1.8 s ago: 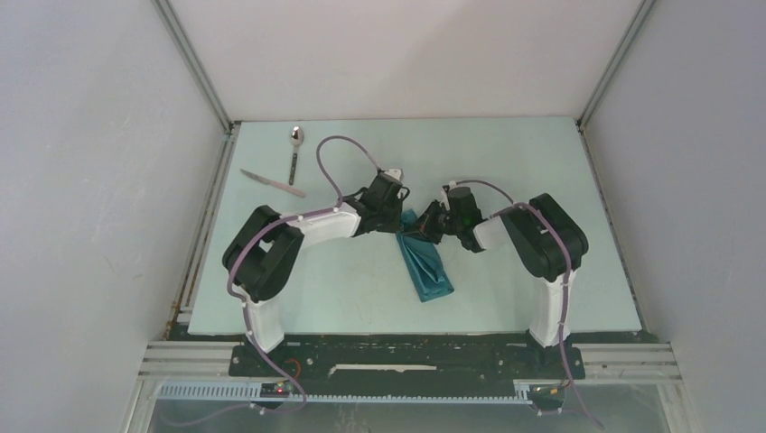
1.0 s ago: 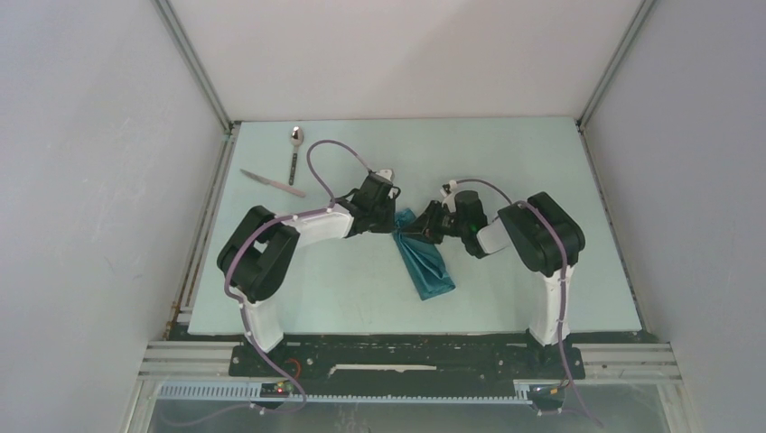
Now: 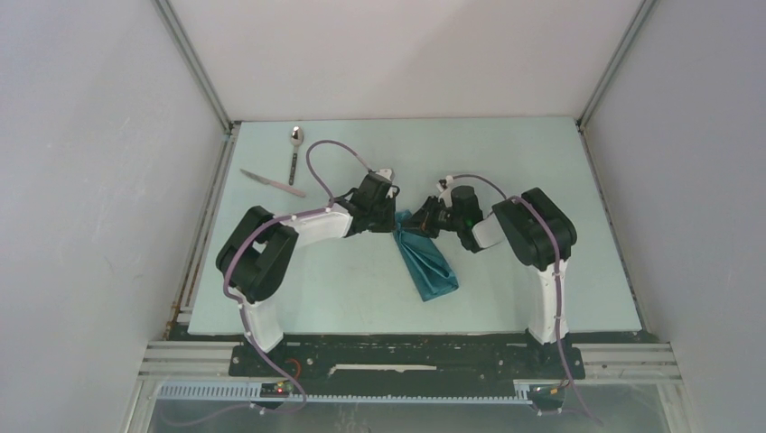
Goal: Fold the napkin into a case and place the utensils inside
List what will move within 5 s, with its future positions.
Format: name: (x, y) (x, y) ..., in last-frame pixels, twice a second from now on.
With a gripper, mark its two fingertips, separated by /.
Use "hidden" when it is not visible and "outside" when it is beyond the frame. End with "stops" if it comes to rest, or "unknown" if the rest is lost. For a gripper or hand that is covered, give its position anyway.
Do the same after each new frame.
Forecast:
teal cloth napkin: (424, 258) (419, 256) (422, 255) (423, 255) (418, 253) (417, 251) (418, 250) (417, 248) (417, 245) stops
robot's left gripper: (395, 226)/(395, 226) (393, 226)/(393, 226) (390, 226)/(390, 226) (391, 226)/(391, 226) (392, 226)/(392, 226) (390, 224)/(390, 224) (389, 225)/(389, 225) (389, 224)/(389, 224) (382, 226)/(390, 224) (375, 234)/(389, 230) (389, 248)/(391, 247)
robot's right gripper: (399, 225)/(399, 226) (392, 224)/(393, 225) (397, 221)/(400, 223) (399, 225)/(400, 225) (392, 227)/(392, 227) (389, 219)/(390, 221) (397, 222)/(398, 223) (385, 215)/(386, 216) (394, 216)/(399, 221) (423, 229)/(432, 228) (428, 237)/(436, 234)

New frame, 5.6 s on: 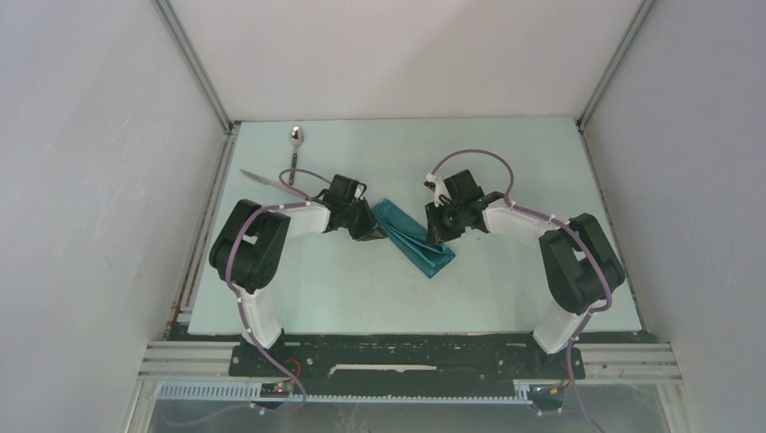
robot's left gripper: (385, 236)/(385, 235) (386, 236)/(386, 235) (386, 237)/(388, 236) (396, 266)/(402, 262) (409, 260)/(409, 260) (409, 260)/(409, 260) (399, 263)/(400, 262) (398, 226)/(398, 226) (394, 232)/(394, 232) (395, 222)/(395, 222) (377, 229)/(377, 229)
robot's right gripper: (427, 242)/(432, 241) (422, 245)/(422, 245) (421, 255)/(421, 255) (419, 252)/(419, 252) (414, 257)/(414, 257) (411, 262)/(411, 262) stops

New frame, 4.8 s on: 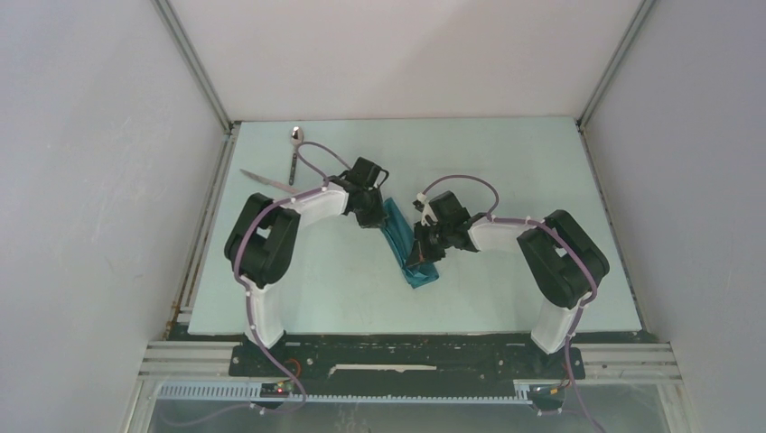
robot's right gripper: (408, 264)/(408, 264) (408, 264)/(408, 264) (408, 264)/(408, 264) (406, 261)/(416, 260) (399, 246)/(408, 248) (401, 260)/(406, 263) (391, 267)/(407, 256) (392, 263)/(405, 248) (392, 250)/(400, 242) (400, 245)/(401, 244) (402, 248)/(402, 248)

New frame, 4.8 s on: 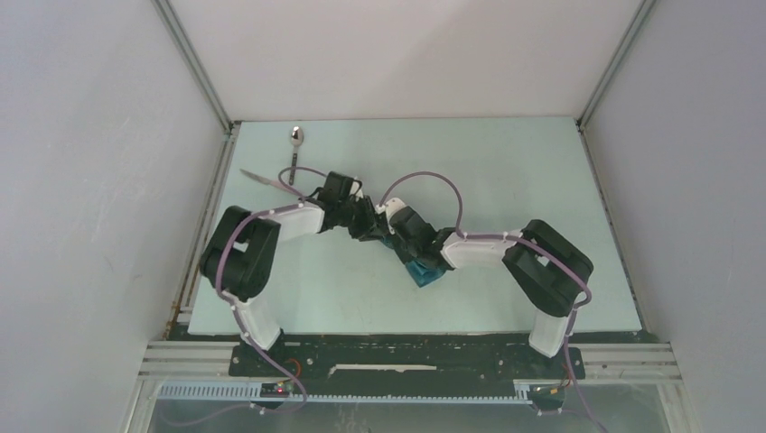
teal cloth napkin: (410, 245) (402, 248) (419, 242) (427, 240) (432, 239) stops
robot's left gripper: (385, 236)/(390, 234) (357, 194)/(366, 189) (365, 216)/(374, 211) (396, 211)/(405, 206) (409, 211)/(412, 210) (415, 206)/(418, 205) (421, 205)/(428, 201) (419, 192)/(422, 190) (422, 201)/(425, 199) (421, 200)/(427, 196) (418, 184)/(427, 179)
robot's right gripper: (401, 247)/(401, 247) (396, 241)/(396, 241) (418, 235)/(418, 235) (451, 220)/(452, 229) (430, 232)/(442, 233) (435, 263)/(445, 267) (446, 260)/(457, 264) (427, 241)/(436, 247) (437, 253)/(444, 263) (442, 259)/(449, 269) (442, 259)/(455, 265)

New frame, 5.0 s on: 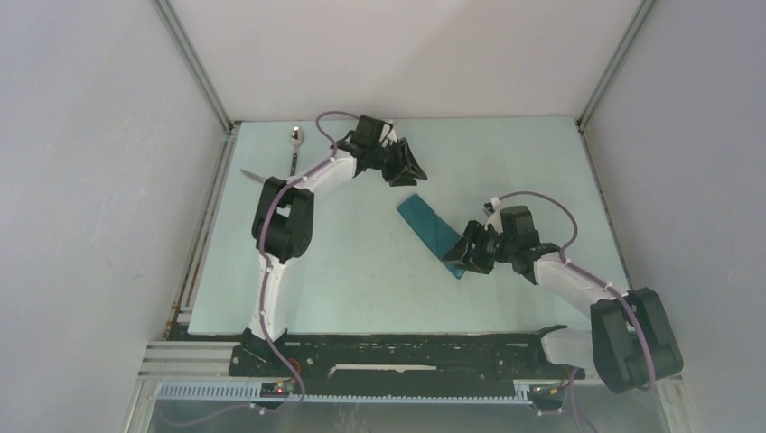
teal cloth napkin: (437, 236) (437, 236) (440, 237) (446, 236) (496, 229) (510, 230) (523, 228) (531, 222) stops
robot's left gripper: (418, 183)/(427, 178) (374, 180)/(390, 174) (334, 207)/(353, 202) (324, 203)/(343, 197) (325, 203)/(343, 197) (332, 200)/(348, 194) (335, 198)/(351, 192) (337, 198)/(352, 192) (342, 199)/(356, 193) (347, 208)/(361, 201) (294, 193)/(305, 177)
robot's right gripper: (442, 259)/(454, 265) (401, 260)/(422, 264) (383, 232)/(405, 231) (403, 241)/(423, 239) (462, 223)/(482, 227) (459, 247)/(481, 250) (504, 248)/(526, 257) (525, 234)/(546, 245) (518, 193)/(533, 210) (534, 216)/(540, 235) (498, 197)/(513, 210)

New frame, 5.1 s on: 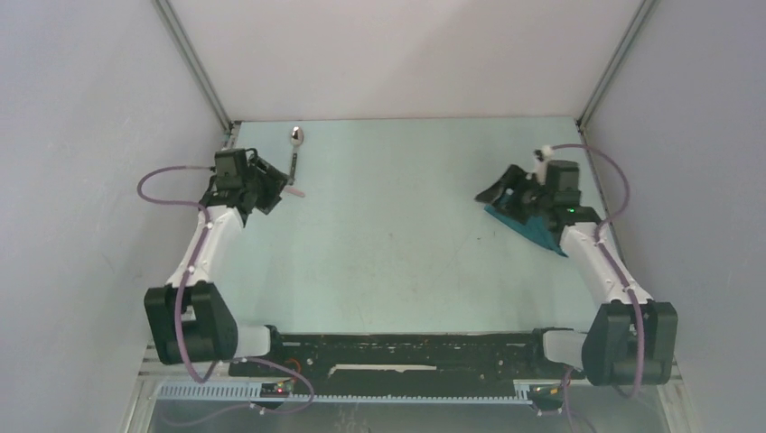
metal spoon with dark handle: (294, 152) (294, 152) (294, 152) (304, 160) (328, 183) (360, 220) (378, 245) (391, 256) (426, 244) (523, 218) (573, 226)
robot's left gripper: (282, 196)/(292, 179) (269, 141)/(290, 126) (285, 164)/(301, 153) (294, 173)/(301, 168) (322, 184)/(322, 184) (367, 249)/(367, 249) (364, 265)/(364, 265) (373, 270)/(373, 270) (372, 248)/(387, 262) (392, 238)/(409, 249) (393, 248)/(408, 263)
robot's right gripper: (479, 198)/(496, 209) (445, 227)/(464, 232) (446, 226)/(465, 231) (448, 225)/(466, 229) (450, 226)/(468, 230) (441, 233)/(460, 238) (421, 234)/(433, 239) (418, 237)/(423, 239) (437, 233)/(437, 233) (569, 225)/(569, 225) (614, 252)/(614, 252)

